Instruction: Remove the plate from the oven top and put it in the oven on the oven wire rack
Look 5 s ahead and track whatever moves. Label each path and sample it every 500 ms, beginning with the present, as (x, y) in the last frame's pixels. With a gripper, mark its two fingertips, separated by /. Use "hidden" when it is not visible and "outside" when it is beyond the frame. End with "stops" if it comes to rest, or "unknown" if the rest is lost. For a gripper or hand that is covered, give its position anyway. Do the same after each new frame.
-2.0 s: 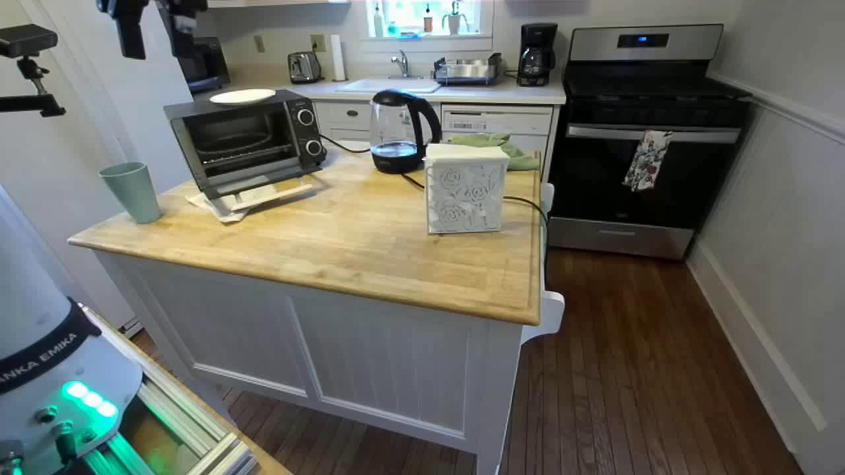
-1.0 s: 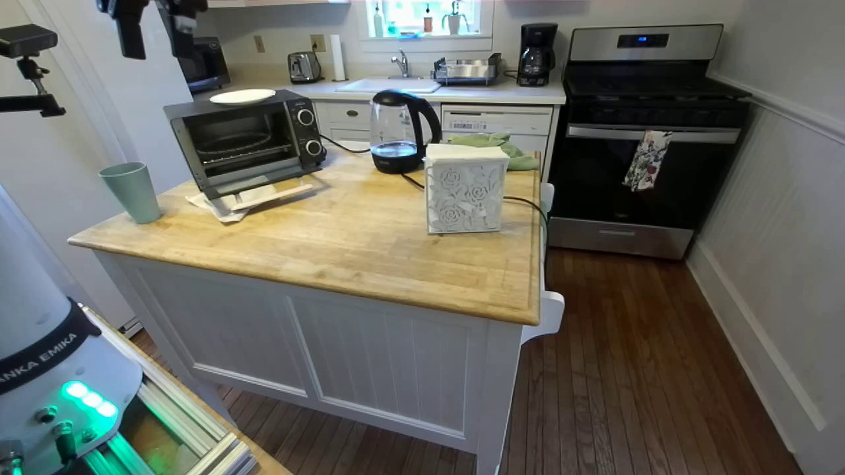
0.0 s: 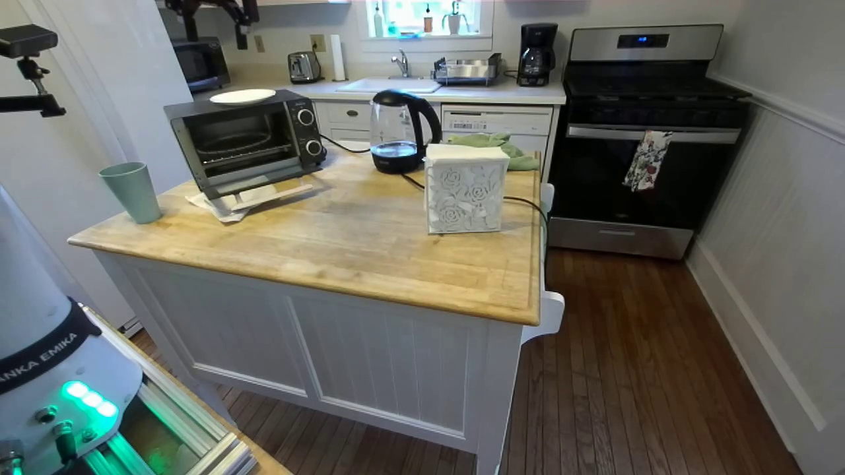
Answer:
gripper: (243, 48)/(198, 42) (256, 63)/(216, 46) (261, 77)/(226, 57) (263, 76)/(229, 56) (265, 77)/(232, 57) (275, 92)/(245, 70) (276, 99)/(247, 78) (277, 100)/(249, 78) (277, 99)/(250, 77) (273, 102)/(250, 83) (266, 102)/(250, 88)

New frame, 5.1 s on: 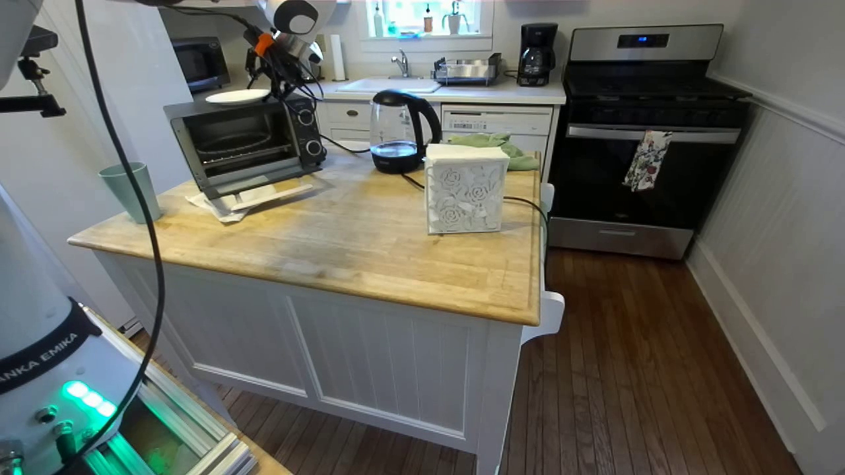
white plate: (238, 96) (229, 95) (221, 87) (218, 70) (216, 85) (217, 106) (237, 132) (250, 139) (249, 139) stops
gripper: (265, 102)/(251, 90) (256, 99)/(254, 96) (245, 86)/(244, 85) (248, 75)/(247, 73) (246, 91)/(245, 89) (246, 114)/(245, 112) (265, 137)/(265, 136) (275, 142)/(274, 141) (270, 139)/(269, 137) stops

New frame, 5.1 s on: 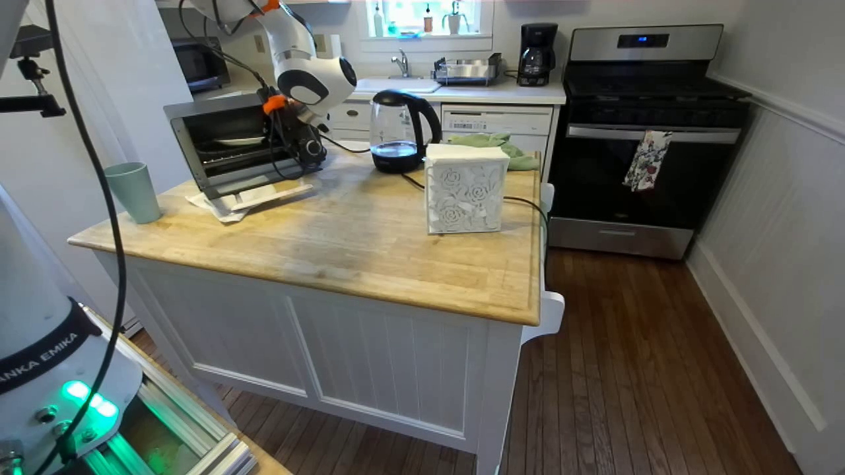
gripper: (264, 142)/(263, 141) (265, 143)/(263, 140) (271, 152)/(261, 135) (274, 152)/(259, 125) (275, 150)/(258, 122) (275, 150)/(258, 122) (271, 139)/(262, 124) (265, 134)/(265, 133) stops

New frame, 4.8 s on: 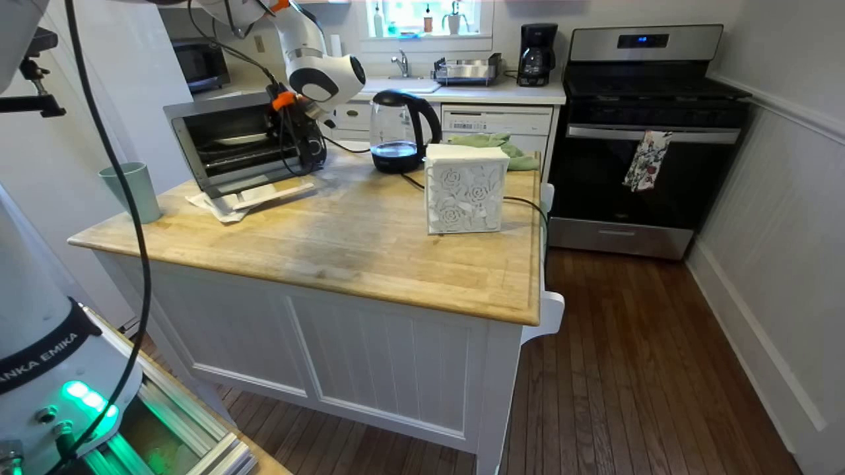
gripper: (268, 136)/(268, 135) (269, 142)/(264, 135) (278, 148)/(265, 126) (281, 145)/(266, 121) (276, 138)/(265, 120) (266, 137)/(261, 130) (263, 136)/(263, 136) (263, 146)/(263, 146) stops

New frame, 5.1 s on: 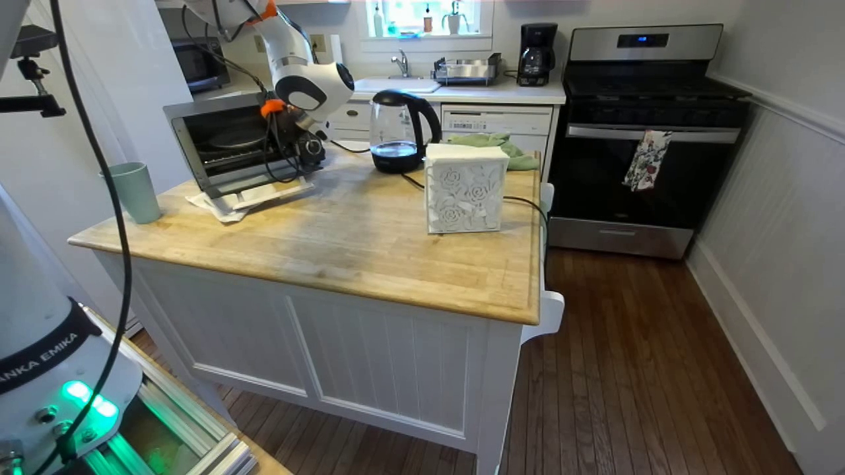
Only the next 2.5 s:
gripper: (265, 151)/(265, 151) (265, 151)/(265, 151) (274, 148)/(274, 148) (284, 129)/(284, 129) (273, 102)/(264, 97) (290, 62)/(262, 64)

